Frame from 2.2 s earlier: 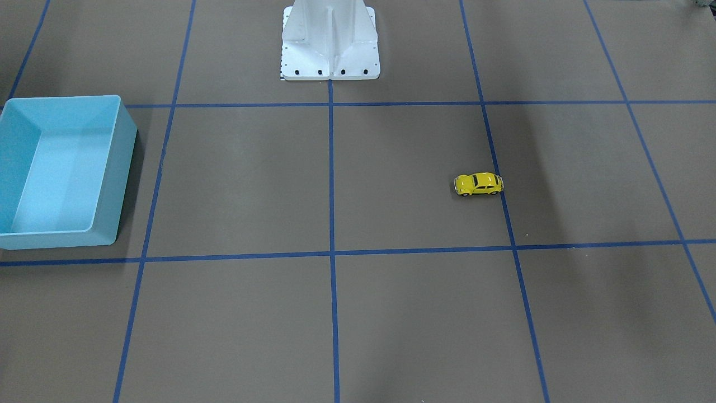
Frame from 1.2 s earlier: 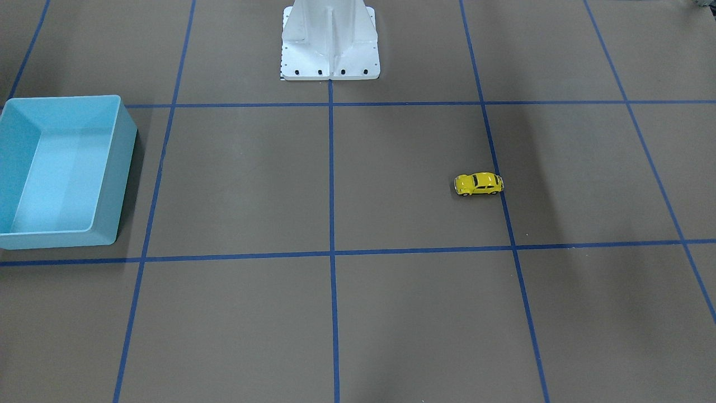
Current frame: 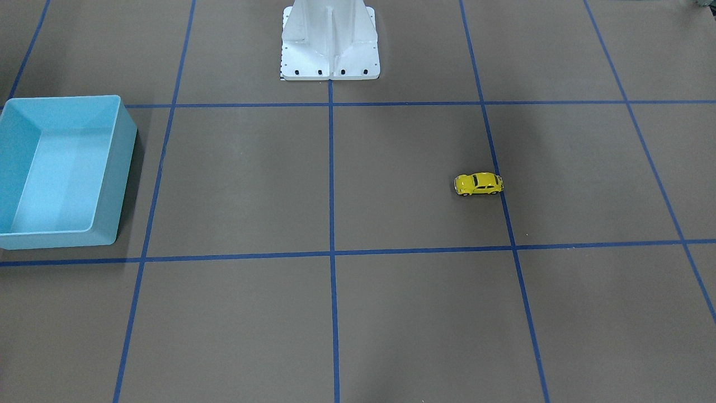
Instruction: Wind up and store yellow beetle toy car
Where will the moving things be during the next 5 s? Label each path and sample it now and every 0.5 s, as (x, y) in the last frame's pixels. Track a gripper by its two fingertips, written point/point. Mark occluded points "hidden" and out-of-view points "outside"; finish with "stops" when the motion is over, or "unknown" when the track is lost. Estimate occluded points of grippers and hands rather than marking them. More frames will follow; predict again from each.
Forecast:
robot's left gripper: outside outside/(683, 120) (646, 125)/(598, 102) (596, 132)/(554, 105) (547, 145)/(520, 112) (525, 172)/(505, 138) (502, 183)/(487, 148) (490, 196)/(477, 162) (483, 198)/(472, 164) (479, 202)/(469, 169) (479, 208)/(469, 175)

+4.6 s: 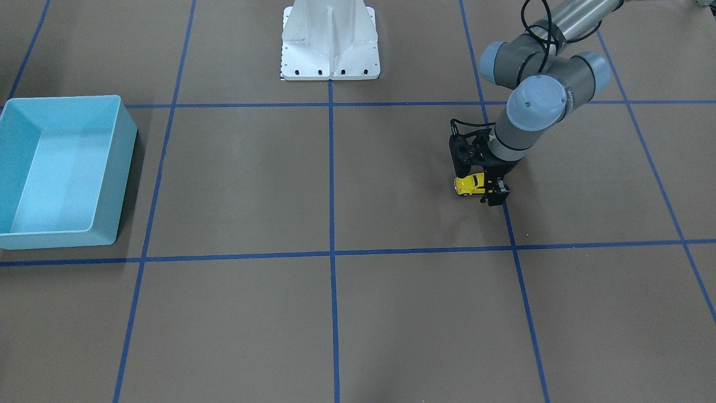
yellow beetle toy car: (479, 184) (479, 184) (478, 184) (476, 183) (473, 183) (464, 183) (448, 184) (440, 183) (438, 180) (435, 177) (442, 175)
robot's left gripper: (479, 203)/(469, 170) (479, 208)/(469, 175) (477, 206)/(469, 179) (472, 197)/(470, 189) (468, 189)/(468, 189) (460, 182)/(460, 182) (442, 180)/(442, 180) (429, 187)/(429, 187) (426, 181)/(426, 181) (427, 181)/(427, 181) (433, 178)/(433, 178)

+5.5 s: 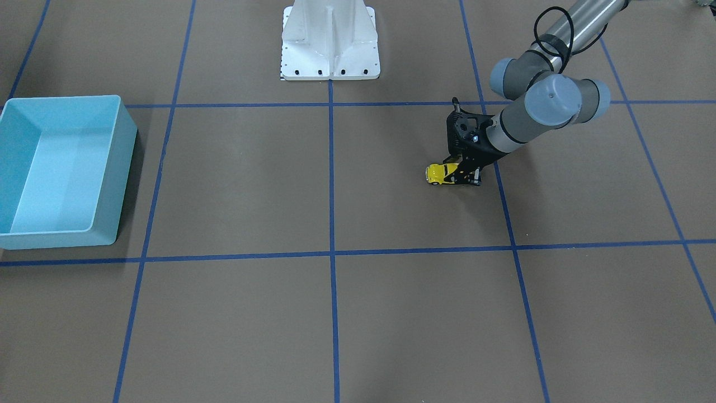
yellow beetle toy car: (450, 174) (464, 172) (478, 171) (489, 170) (493, 169) (505, 167) (518, 166) (505, 165) (424, 166) (358, 167) (314, 168)
robot's left gripper: (440, 177)/(440, 177) (451, 176)/(451, 176) (468, 175)/(468, 175) (480, 173)/(480, 173) (483, 172)/(483, 172) (498, 170)/(498, 170) (533, 167)/(533, 165) (573, 172)/(563, 141) (581, 169)/(570, 138) (590, 171)/(576, 140) (614, 179)/(589, 150)

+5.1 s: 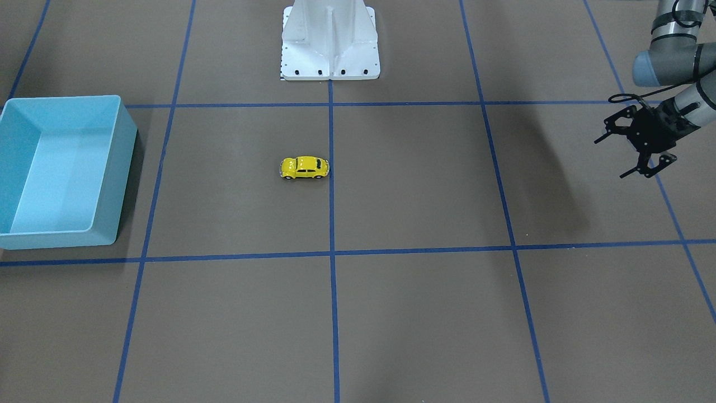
robot's left gripper: (623, 182)/(595, 155) (671, 189)/(633, 171) (715, 173)/(674, 166) outside/(706, 152) outside/(715, 140) stops
robot's right gripper: outside outside outside outside (35, 117)/outside (142, 117)/(106, 149) (223, 124)/(194, 156) (261, 154)/(237, 186) (300, 162)/(281, 194) (301, 140)/(288, 172) (303, 146)/(293, 177)

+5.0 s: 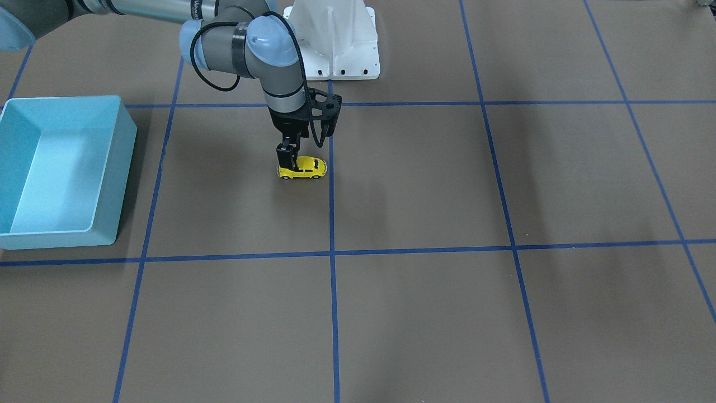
yellow beetle toy car: (302, 168) (302, 168) (302, 168) (302, 168) (302, 167) (301, 166) (237, 156) (135, 153) (57, 160) (63, 167) (68, 174)
robot's right gripper: (303, 146)/(293, 177) (303, 153)/(293, 183) (303, 156)/(294, 185) (304, 161)/(296, 184) (302, 164)/(294, 187) (295, 162)/(289, 178) (228, 144)/(217, 161) (117, 138)/(99, 155) (43, 152)/(22, 168) (36, 171)/(17, 187) (55, 171)/(39, 188)

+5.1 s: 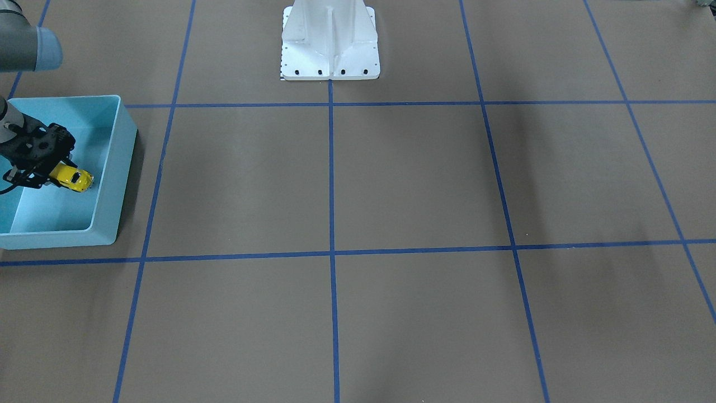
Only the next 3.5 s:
robot's right gripper: (60, 169)/(45, 185) (65, 159)/(52, 176) (68, 144)/(41, 176) (12, 132)/outside outside outside outside outside

